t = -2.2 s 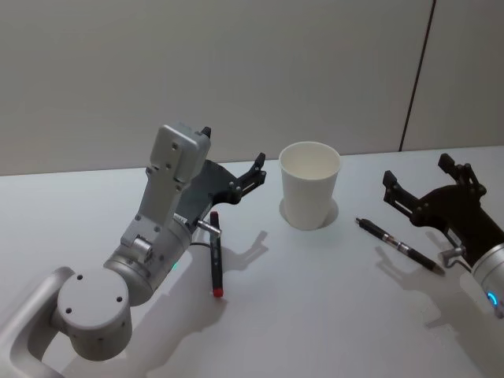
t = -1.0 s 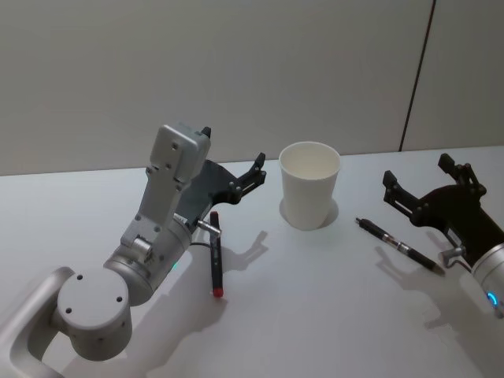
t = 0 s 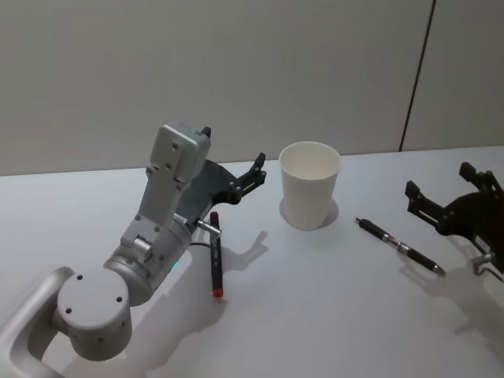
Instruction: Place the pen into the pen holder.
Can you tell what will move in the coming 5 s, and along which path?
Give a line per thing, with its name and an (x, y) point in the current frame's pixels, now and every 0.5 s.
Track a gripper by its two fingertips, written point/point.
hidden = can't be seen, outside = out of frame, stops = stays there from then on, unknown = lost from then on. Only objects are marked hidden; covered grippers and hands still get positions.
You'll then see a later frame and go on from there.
robot's right gripper: (409, 185)/(462, 167) (416, 198)/(468, 178) (413, 208)/(463, 189) (404, 225)/(451, 205) (397, 241)/(442, 218) (386, 249)/(429, 224) (376, 246)/(418, 222) (374, 244)/(409, 224) (377, 241)/(404, 227) (380, 241)/(402, 228) (385, 238)/(393, 233)

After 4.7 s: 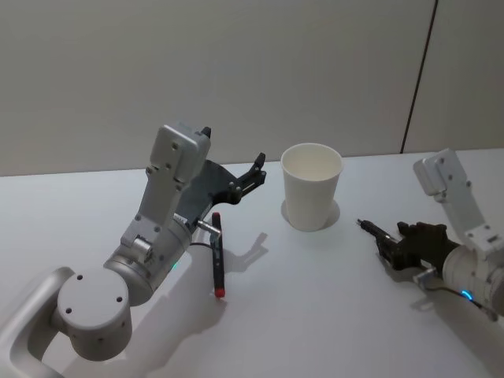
black and silver ballpoint pen: (402, 247) (397, 247) (398, 234) (402, 210) (413, 165) (416, 110) (376, 62) (343, 67) (314, 75) (294, 94) (286, 108)
robot's right gripper: (381, 240)/(400, 229) (385, 237)/(392, 234) (388, 232)/(394, 228) (394, 200)/(402, 196) (407, 153)/(415, 150) (410, 100)/(419, 97) (369, 53)/(377, 49) (333, 53)/(341, 49) (307, 69)/(314, 64) (288, 86)/(296, 82) (279, 102)/(286, 98)

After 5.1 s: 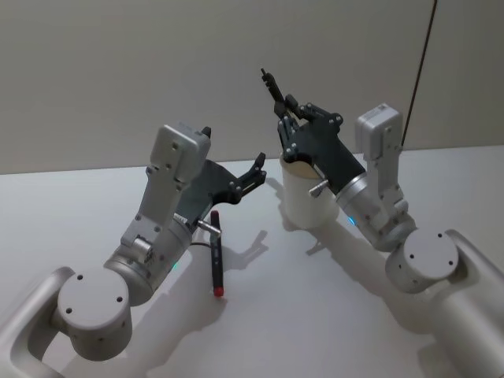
black and silver ballpoint pen: (284, 110) (302, 166) (303, 170) stops
robot's left gripper: (209, 133)/(259, 158) (209, 133)/(259, 158) (209, 133)/(259, 158) (209, 133)/(259, 158) (209, 133)/(259, 158) (209, 133)/(259, 158) (209, 133)/(259, 158) (209, 133)/(259, 158) (209, 133)/(260, 159) (211, 139)/(261, 164) (213, 157)/(263, 182)
robot's right gripper: (279, 104)/(286, 99) (267, 111)/(291, 96) (260, 117)/(305, 90) (286, 108)/(334, 83) (304, 109)/(353, 87) (338, 129)/(388, 110) (366, 150)/(418, 133) (386, 173)/(440, 156) stops

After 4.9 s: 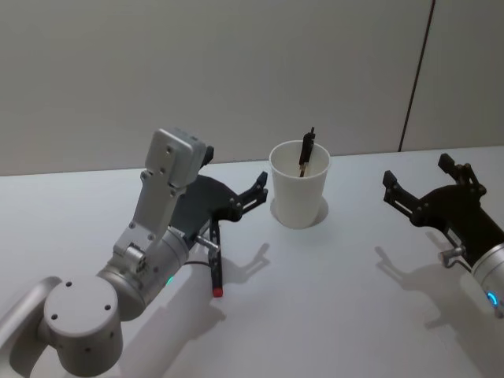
robot's left gripper: (212, 153)/(262, 178) (213, 180)/(263, 203) (210, 205)/(260, 223) (201, 224)/(251, 237) (193, 238)/(244, 247) (192, 245)/(243, 253) (194, 248)/(246, 257) (197, 252)/(248, 261) (197, 257)/(249, 265) (194, 259)/(246, 266) (193, 259)/(245, 267)

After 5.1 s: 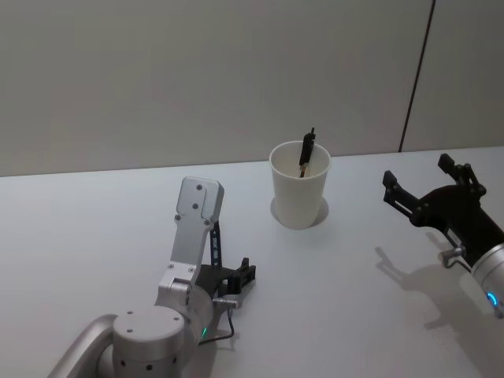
black marker with red ends: (216, 254) (216, 254) (221, 253) (216, 245) (205, 227) (189, 187) (188, 145) (216, 120) (268, 117) (308, 122) (329, 128)
robot's left gripper: (194, 259)/(244, 267) (204, 261)/(234, 265) (213, 263)/(223, 265) (213, 263)/(223, 264) (197, 237)/(208, 238) (173, 196)/(184, 198) (170, 152)/(182, 155) (201, 126)/(212, 130) (254, 126)/(265, 132) (302, 134)/(312, 141) (317, 138)/(326, 145)

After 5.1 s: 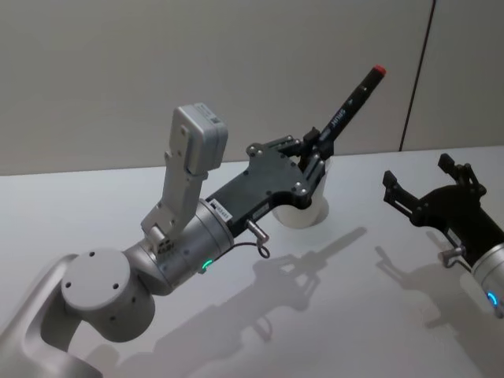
robot's right gripper: (387, 175)/(441, 158) (387, 175)/(441, 158) (391, 170)/(442, 155) (403, 157)/(450, 150) (412, 142)/(446, 146) (408, 119)/(434, 129) (387, 110)/(416, 121) (357, 110)/(388, 122) (337, 114)/(366, 126) (327, 110)/(357, 123) (318, 101)/(347, 115)

